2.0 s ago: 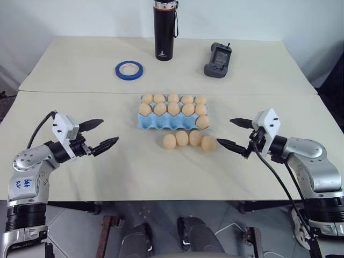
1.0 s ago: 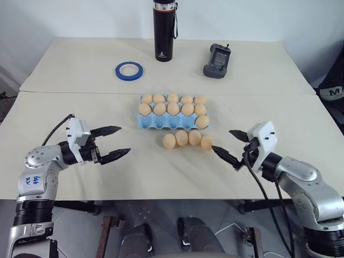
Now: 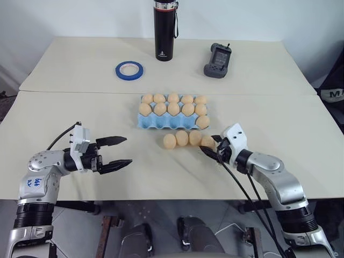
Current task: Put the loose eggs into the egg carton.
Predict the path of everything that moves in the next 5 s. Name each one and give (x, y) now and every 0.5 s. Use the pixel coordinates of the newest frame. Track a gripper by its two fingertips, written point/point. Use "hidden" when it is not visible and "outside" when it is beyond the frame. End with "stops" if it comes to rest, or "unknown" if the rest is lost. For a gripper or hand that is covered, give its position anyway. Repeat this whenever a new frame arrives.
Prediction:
brown egg: (207, 143) (210, 126) (194, 113) (188, 121) stops
brown egg: (195, 138) (195, 138) (195, 138) (195, 138) (195, 138) (195, 138) (195, 138) (196, 136) (200, 124) (180, 110) (173, 121)
left gripper: (127, 139)/(133, 160) (125, 136)/(131, 158) (127, 134)/(135, 155) (128, 131)/(135, 153) (127, 130)/(134, 152) (126, 131)/(134, 153) (125, 132)/(133, 154) (125, 133)/(133, 154) (125, 132)/(133, 153) (122, 131)/(131, 152) (121, 132)/(131, 153)
right gripper: (211, 135)/(199, 146) (214, 120)/(202, 129) (198, 108)/(187, 116) (195, 107)/(178, 120) (220, 123)/(204, 138) (209, 126)/(193, 141) (200, 130)/(186, 144) (199, 128)/(186, 141) (205, 118)/(191, 127) (184, 105)/(173, 114) (175, 106)/(160, 122)

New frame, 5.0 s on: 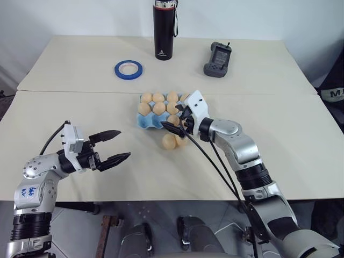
brown egg: (169, 141) (171, 142) (170, 142) (170, 142) (169, 142) (168, 142) (166, 143) (161, 145) (160, 144) (158, 143) (153, 138)
right gripper: (175, 106)/(160, 122) (213, 123)/(200, 141) (229, 145)/(221, 167) (200, 130)/(187, 150) (193, 130)/(180, 147) (189, 130)/(175, 145) (189, 132)/(181, 140) (194, 133)/(188, 137) (194, 135)/(184, 146) (192, 136)/(178, 152) (185, 133)/(171, 147)

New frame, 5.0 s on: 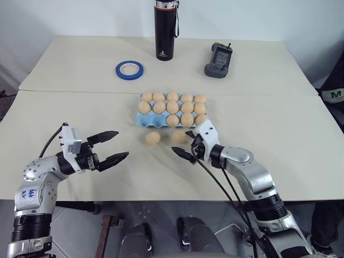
brown egg: (180, 137) (180, 140) (174, 114) (164, 109) (160, 114) (155, 120) (157, 120) (160, 119) (159, 119) (161, 119) (163, 119)
brown egg: (153, 138) (146, 133) (148, 136) (147, 137) (146, 137) (146, 137) (148, 136) (150, 135) (149, 135) (152, 136) (154, 135)
left gripper: (119, 132)/(129, 153) (118, 133)/(128, 153) (118, 133)/(129, 153) (117, 135)/(127, 155) (114, 136)/(125, 155) (111, 137)/(124, 155) (101, 141)/(116, 158) (113, 137)/(128, 153) (141, 129)/(158, 142) (149, 130)/(164, 141) (154, 127)/(164, 134)
right gripper: (185, 133)/(171, 147) (176, 133)/(168, 140) (172, 106)/(164, 114) (165, 99)/(157, 110) (168, 101)/(157, 116) (170, 103)/(158, 122) (202, 120)/(193, 141) (220, 128)/(213, 150) (220, 125)/(211, 146) (218, 124)/(208, 145) (219, 124)/(208, 144)

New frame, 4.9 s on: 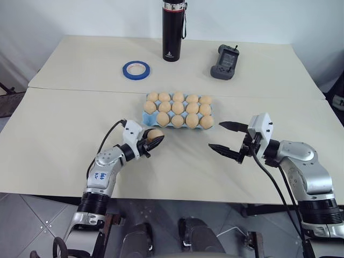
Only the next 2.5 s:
brown egg: (155, 136) (150, 129) (148, 111) (148, 112) (149, 116) (148, 119)
left gripper: (155, 129)/(164, 135) (150, 121)/(160, 131) (148, 104)/(158, 111) (147, 102)/(159, 110) (129, 108)/(143, 122) (110, 111)/(124, 127)

